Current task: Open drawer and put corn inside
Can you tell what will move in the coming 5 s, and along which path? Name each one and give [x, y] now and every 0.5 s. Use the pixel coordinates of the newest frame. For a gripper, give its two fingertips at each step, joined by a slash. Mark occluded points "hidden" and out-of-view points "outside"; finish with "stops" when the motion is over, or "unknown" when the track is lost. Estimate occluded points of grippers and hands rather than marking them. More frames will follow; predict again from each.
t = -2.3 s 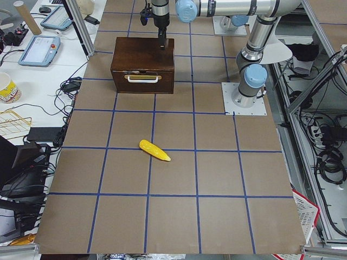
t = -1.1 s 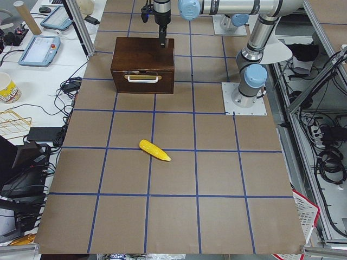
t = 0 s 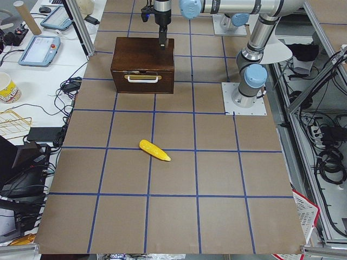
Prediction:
robot's left gripper: [163, 50]/[165, 41] [163, 49]/[164, 39] [163, 47]/[164, 37] [163, 46]/[165, 36] [161, 51]/[162, 40] [157, 64]/[157, 51] [152, 79]/[154, 64] [148, 87]/[151, 72] [146, 90]/[149, 75] [146, 92]/[147, 77] [146, 93]/[146, 78]

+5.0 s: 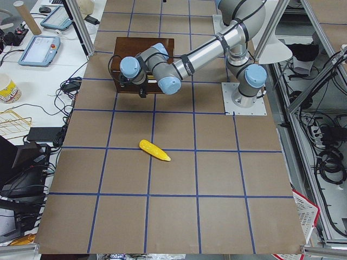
robot's left gripper: [146, 93]/[146, 78] [146, 93]/[146, 78] [147, 94]/[147, 79] [147, 95]/[147, 80] [146, 96]/[146, 81] [146, 96]/[145, 81] [143, 97]/[143, 82] [143, 98]/[143, 84] [143, 99]/[143, 84] [143, 102]/[143, 87] [142, 103]/[143, 89]

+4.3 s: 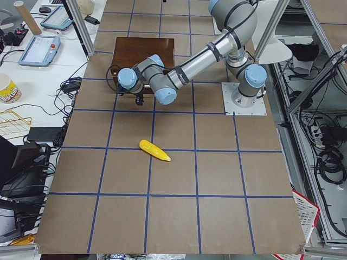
wooden drawer with white handle: [143, 77] [143, 78] [143, 79] [142, 81] [142, 83] [142, 85] [142, 87] stops
robot's left gripper: [143, 101]/[143, 86] [142, 103]/[143, 88] [141, 104]/[143, 89] [141, 106]/[142, 91] [141, 108]/[142, 93] [140, 111]/[141, 96] [141, 113]/[142, 98] [141, 114]/[142, 99] stops

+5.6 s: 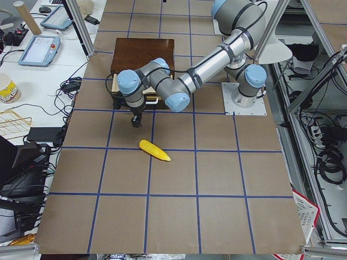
yellow corn cob: [155, 151] [155, 151] [155, 151] [155, 151] [155, 151] [150, 142] [145, 133] [141, 118] [138, 93] [140, 83] [143, 81]
robot's left gripper: [140, 125]/[145, 110] [140, 138]/[150, 125] [144, 151]/[155, 139] [147, 155]/[158, 143] [149, 155]/[159, 144] [151, 153]/[155, 148] [143, 144]/[146, 140] [139, 120]/[142, 116] [137, 94]/[139, 90] [139, 82]/[140, 78] [142, 83]/[143, 79]

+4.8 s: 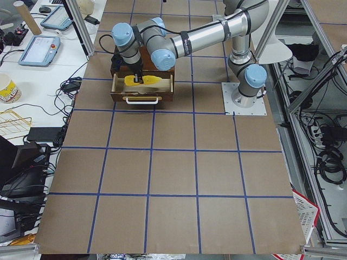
yellow corn cob: [143, 80] [143, 82] [143, 84] [143, 86] stops
robot's left gripper: [142, 83]/[142, 79] [141, 85]/[142, 81] [141, 88]/[142, 84] [141, 89]/[142, 80] [139, 88]/[140, 74] [138, 78]/[139, 65] [143, 60]/[145, 48] [153, 48]/[155, 37] [157, 46]/[159, 36] stops

